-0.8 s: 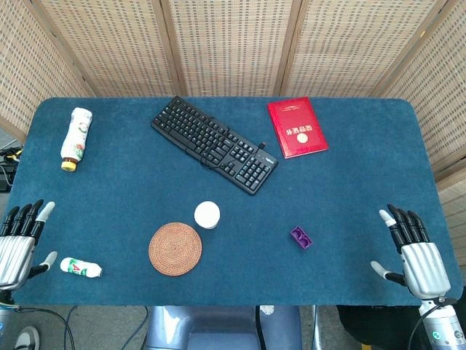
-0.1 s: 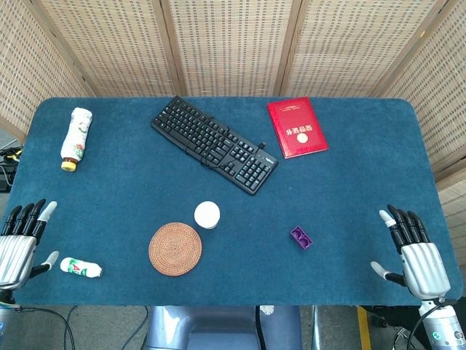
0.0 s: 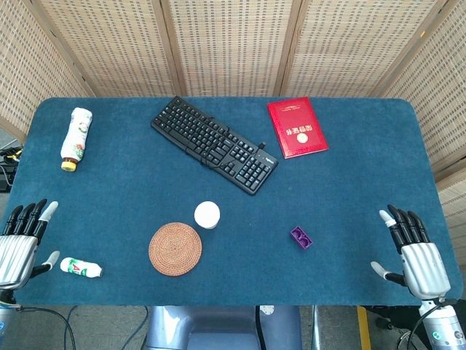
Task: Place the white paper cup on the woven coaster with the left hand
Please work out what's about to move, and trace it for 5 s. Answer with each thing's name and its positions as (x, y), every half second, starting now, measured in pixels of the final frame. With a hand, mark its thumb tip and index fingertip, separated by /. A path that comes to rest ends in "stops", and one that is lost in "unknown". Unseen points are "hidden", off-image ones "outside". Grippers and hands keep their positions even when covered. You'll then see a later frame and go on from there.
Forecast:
white paper cup: (207, 215) (207, 215) (207, 215) (207, 215) (207, 215) (207, 215) (207, 215) (206, 216) (197, 215) (171, 231) (165, 241)
left robot hand: (58, 252)/(56, 203) (80, 237)/(90, 189) (121, 222)/(144, 180) (161, 219)/(193, 184) (182, 223)/(216, 193) (193, 224)/(227, 198) (197, 226)/(229, 202) (197, 225)/(218, 207) (189, 225)/(209, 206) (164, 242)/(183, 223) (158, 251)/(176, 233)
right robot hand: (373, 263)/(381, 211) (376, 262)/(385, 210) (379, 261)/(391, 209) (383, 259)/(397, 207) (388, 258)/(405, 206) (392, 256)/(411, 204) (397, 254)/(417, 203) stops

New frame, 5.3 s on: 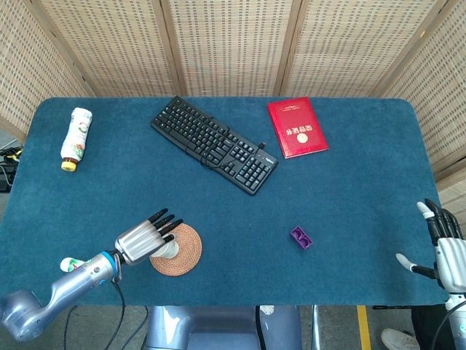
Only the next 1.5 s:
left robot hand: (157, 254)/(175, 237) (155, 253)/(184, 227) (133, 243)/(161, 206) (87, 244)/(97, 197)
right robot hand: (398, 255)/(419, 203) (398, 255)/(419, 203) (396, 256)/(415, 204) (388, 257)/(403, 206)

